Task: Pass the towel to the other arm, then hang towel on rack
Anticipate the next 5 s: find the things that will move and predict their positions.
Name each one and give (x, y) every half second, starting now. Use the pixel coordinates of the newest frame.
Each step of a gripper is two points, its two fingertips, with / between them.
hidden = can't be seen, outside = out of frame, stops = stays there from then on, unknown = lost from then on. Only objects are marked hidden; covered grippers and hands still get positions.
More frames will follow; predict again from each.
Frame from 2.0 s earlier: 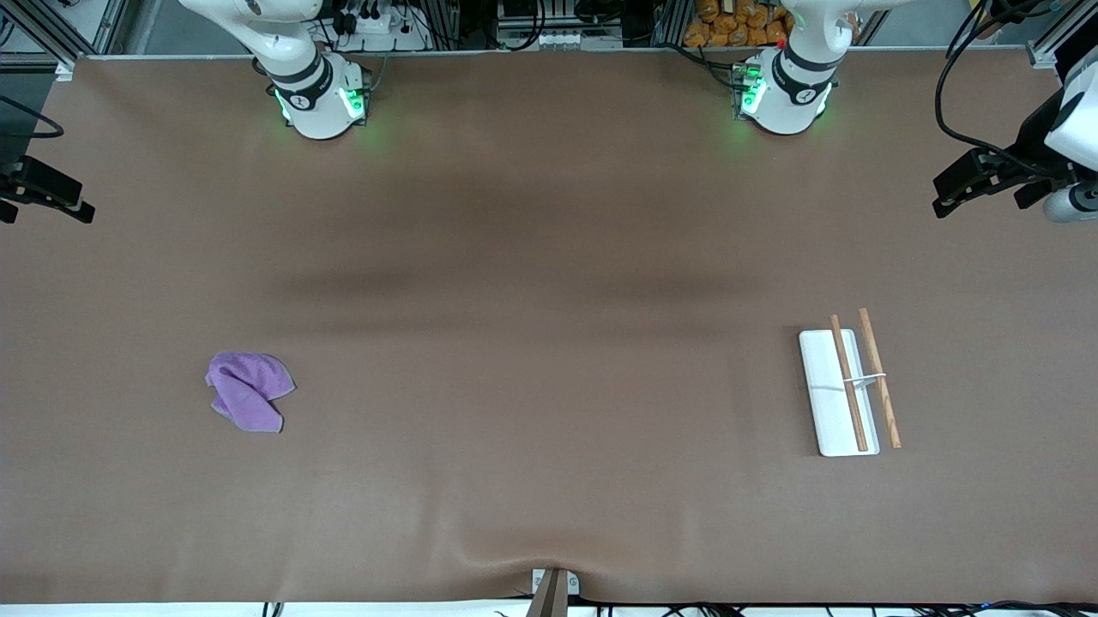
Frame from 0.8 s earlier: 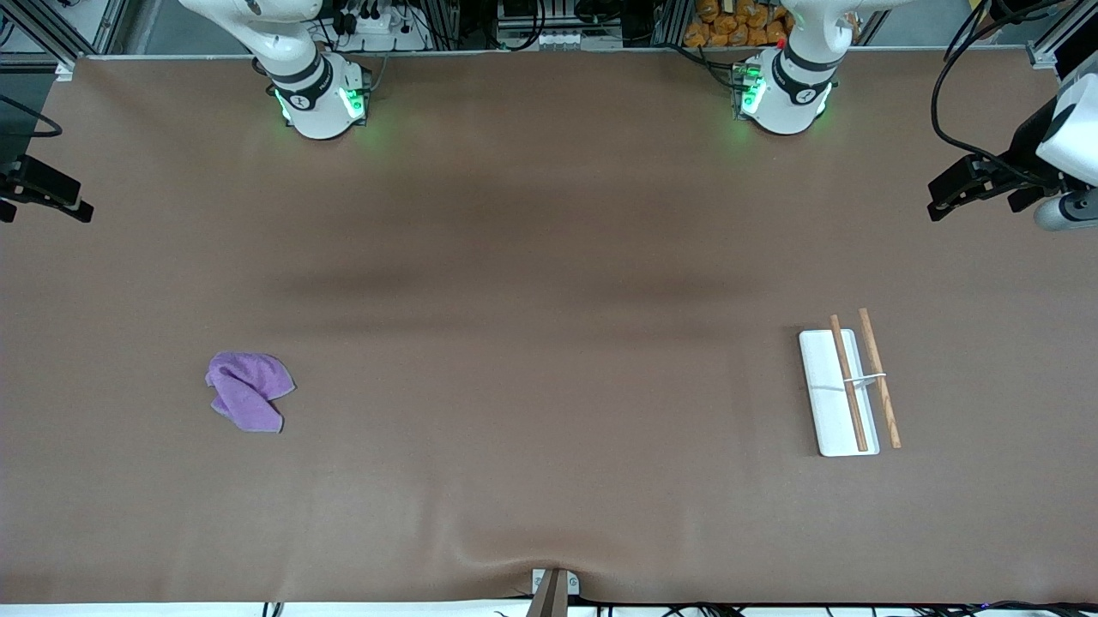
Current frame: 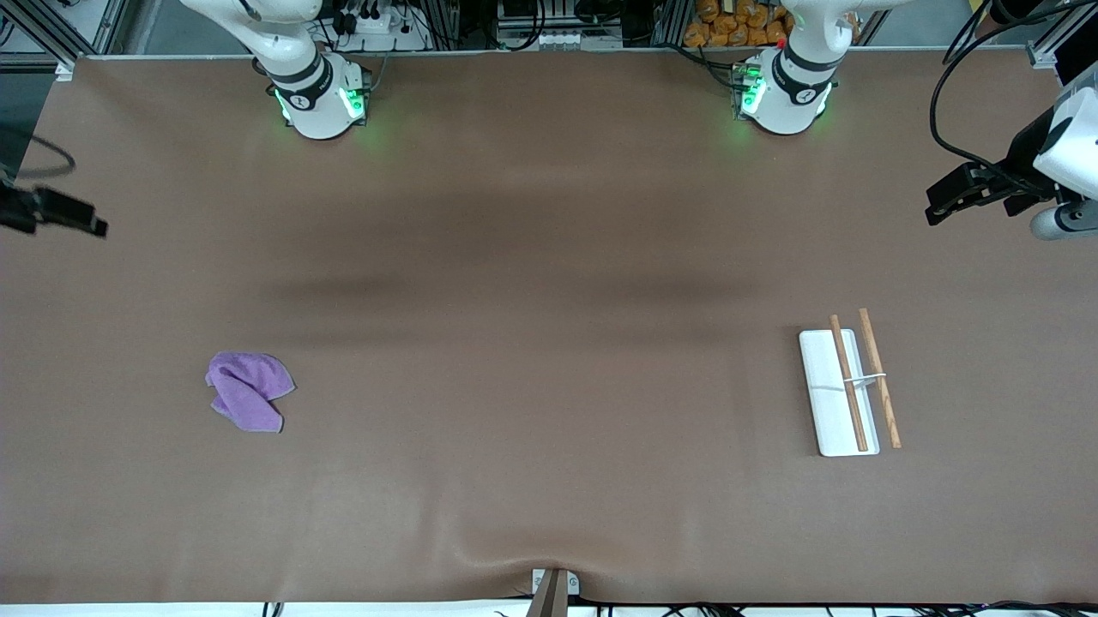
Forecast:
purple towel: (249, 389) (249, 389) (249, 389) (249, 389) (249, 389) (243, 397) (244, 426) (298, 451) (424, 419) (558, 338) (596, 305)
robot's left gripper: (932, 220)/(1003, 210) (929, 222)/(1000, 212) (926, 224)/(996, 215) (920, 226)/(990, 218) (920, 226)/(991, 218) (920, 226)/(991, 218) (920, 227)/(990, 219) (909, 241)/(978, 233) (871, 263)/(938, 260) (774, 305)/(831, 299) (721, 324)/(769, 309)
robot's right gripper: (41, 231)/(105, 234) (85, 314)/(139, 323) (129, 368)/(178, 377) (187, 393)/(232, 401) (214, 395)/(244, 400) (227, 407)/(228, 407) (190, 438)/(192, 438) (258, 458)/(259, 458) (413, 419)/(414, 418) (569, 331)/(570, 330) (622, 278)/(623, 277)

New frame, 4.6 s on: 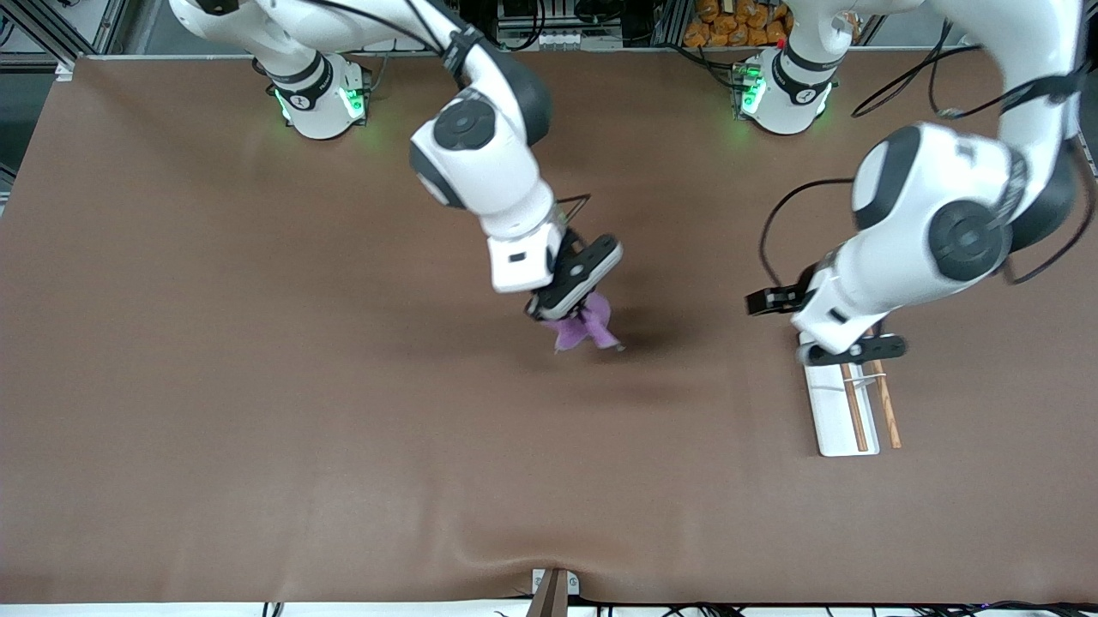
purple towel: (583, 322) (599, 301) (614, 279) (616, 278) (616, 279) (615, 279) (615, 279) (616, 280) (641, 297) (688, 328) (811, 365)
robot's left gripper: (756, 309)/(811, 303) (712, 331)/(757, 312) (696, 338)/(732, 307) (679, 326)/(710, 288) (668, 297)/(696, 266) (659, 290)/(681, 264) (654, 283)/(671, 264) (662, 275)/(662, 274) (683, 294)/(683, 293) (730, 317)/(731, 316) (840, 342)/(841, 342)
robot's right gripper: (582, 319)/(583, 318) (631, 267)/(631, 266) (633, 262)/(634, 261) (633, 263)/(634, 261) (632, 263)/(633, 262) (632, 264)/(633, 263) (632, 265)/(633, 264) (632, 265)/(633, 264) (628, 271)/(638, 258) (614, 283)/(645, 242) (613, 283)/(644, 242)

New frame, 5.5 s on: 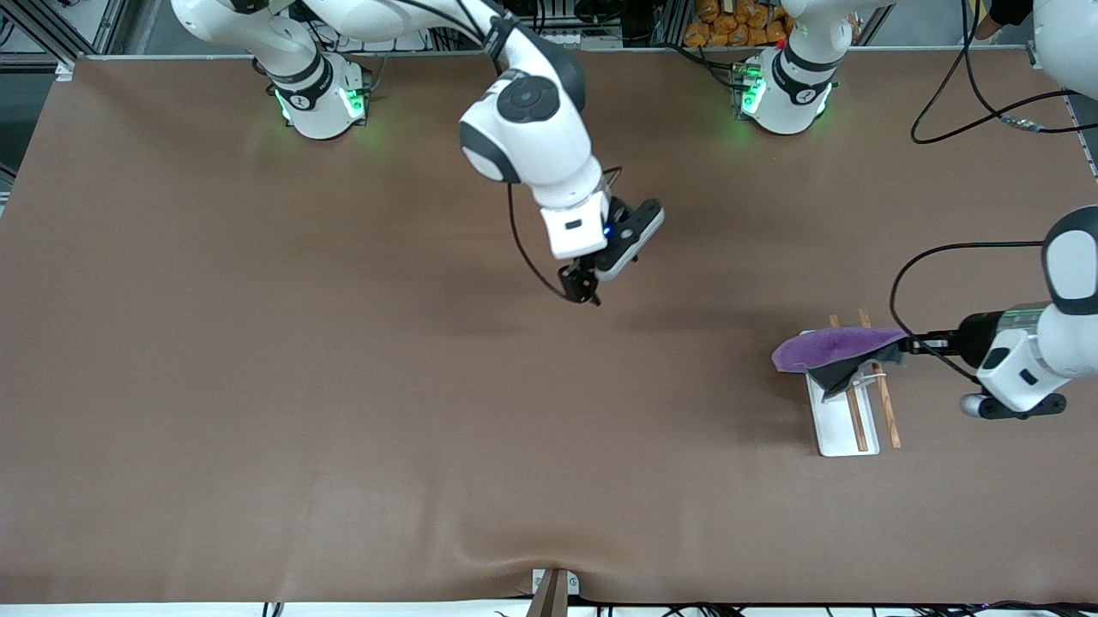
purple towel: (837, 357) (849, 354) (861, 351) (855, 350) (844, 350) stops
robot's left gripper: (903, 345)/(904, 345) (958, 339)/(959, 339) (954, 342)/(955, 342) (962, 347)/(965, 347) (955, 349)/(983, 351) (934, 341)/(979, 326) (937, 310)/(997, 298) (966, 285)/(1033, 274) (955, 254)/(1030, 247) (942, 222)/(1015, 215) (933, 217)/(1005, 211)
robot's right gripper: (596, 302)/(630, 262) (509, 361)/(555, 325) (365, 413)/(422, 387) (223, 392)/(284, 376) (125, 310)/(190, 299) (83, 226)/(152, 224) (44, 212)/(114, 215) (29, 213)/(101, 215) (21, 212)/(95, 213) stops

